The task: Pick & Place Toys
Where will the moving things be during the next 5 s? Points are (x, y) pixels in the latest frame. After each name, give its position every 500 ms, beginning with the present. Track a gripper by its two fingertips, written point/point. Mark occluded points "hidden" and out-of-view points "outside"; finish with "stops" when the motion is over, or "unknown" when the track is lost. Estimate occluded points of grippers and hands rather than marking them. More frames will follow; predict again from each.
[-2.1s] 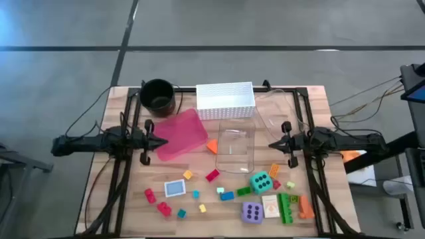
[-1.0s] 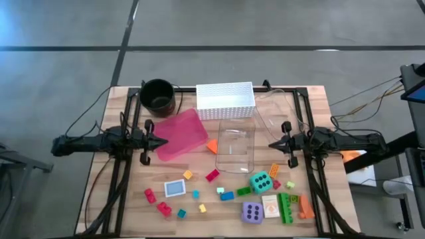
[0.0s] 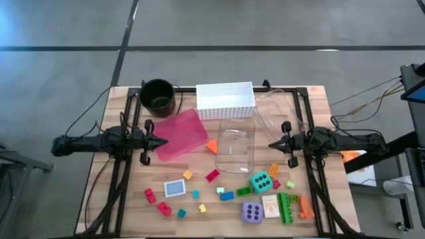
robot's left gripper: (168, 142)/(168, 142) (168, 142)/(168, 142) (168, 142)/(168, 142) (168, 142)/(168, 142) (168, 142)/(168, 142) (168, 142)/(168, 142) (168, 144)/(168, 144) (168, 142)/(168, 142) (164, 137)/(164, 137) (164, 132)/(164, 135) (164, 129)/(164, 136)

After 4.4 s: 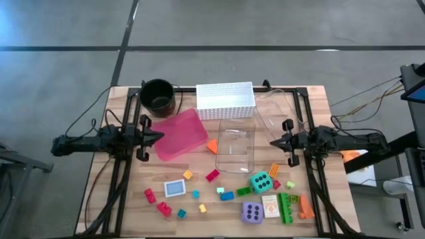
robot's left gripper: (164, 134)/(164, 135) (164, 129)/(164, 136) (165, 130)/(165, 137) (166, 131)/(166, 138) (168, 133)/(168, 141) (168, 133)/(168, 141) (168, 133)/(168, 140) (165, 130)/(166, 137) (168, 133)/(167, 140) (186, 146)/(185, 154) (192, 167)/(190, 174)
robot's right gripper: (269, 144)/(269, 144) (264, 144)/(264, 144) (263, 140)/(263, 140) (260, 144)/(260, 144) (255, 145)/(255, 145) (253, 148)/(253, 148) stops

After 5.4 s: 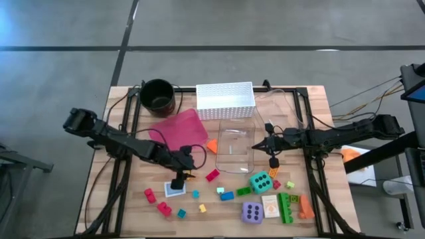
yellow toy block: (188, 175) (187, 176) (186, 177) (186, 178) (185, 171) (183, 153) (180, 136) (177, 127) (174, 131) stops
robot's left gripper: (196, 170)/(195, 177) (193, 169)/(191, 181) (191, 169)/(186, 182) (189, 170)/(186, 179) (191, 171)/(189, 178) (194, 159)/(192, 167) (183, 126)/(185, 134) (175, 126)/(178, 132) (172, 129)/(175, 135) stops

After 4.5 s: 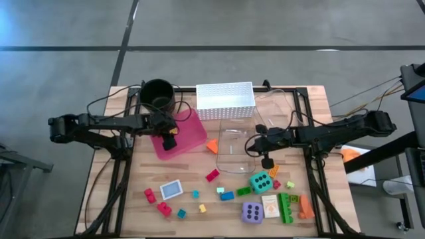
robot's left gripper: (172, 129)/(175, 135) (172, 129)/(175, 135) (172, 130)/(175, 136) (173, 130)/(175, 138) (174, 124)/(179, 136) (185, 119)/(189, 132) (188, 122)/(192, 134) stops
robot's right gripper: (247, 150)/(247, 150) (247, 150)/(247, 150) (247, 150)/(247, 150) (247, 150)/(247, 150) (247, 150)/(247, 150) (247, 154)/(247, 154) (247, 153)/(247, 153) (249, 153)/(249, 153) (255, 157)/(255, 157) (263, 159)/(263, 159) (263, 159)/(263, 159)

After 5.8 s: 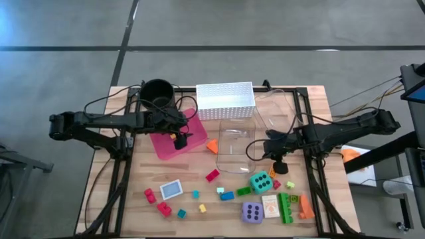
robot's right gripper: (263, 158)/(263, 158) (260, 157)/(260, 156) (262, 162)/(262, 156) (263, 167)/(262, 161) (274, 170)/(273, 163) (286, 189)/(287, 183) (298, 204)/(303, 199) (304, 212)/(309, 208) (307, 214)/(312, 209) (306, 212)/(311, 208) (302, 212)/(311, 206)

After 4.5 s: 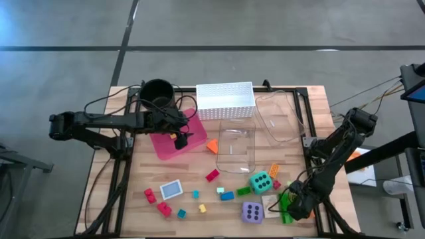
robot's right gripper: (306, 212)/(311, 208) (302, 212)/(311, 206) (299, 208)/(311, 202) (298, 207)/(310, 202) (299, 208)/(310, 202) (301, 205)/(312, 199) (302, 203)/(309, 199) (299, 201)/(306, 197) stops

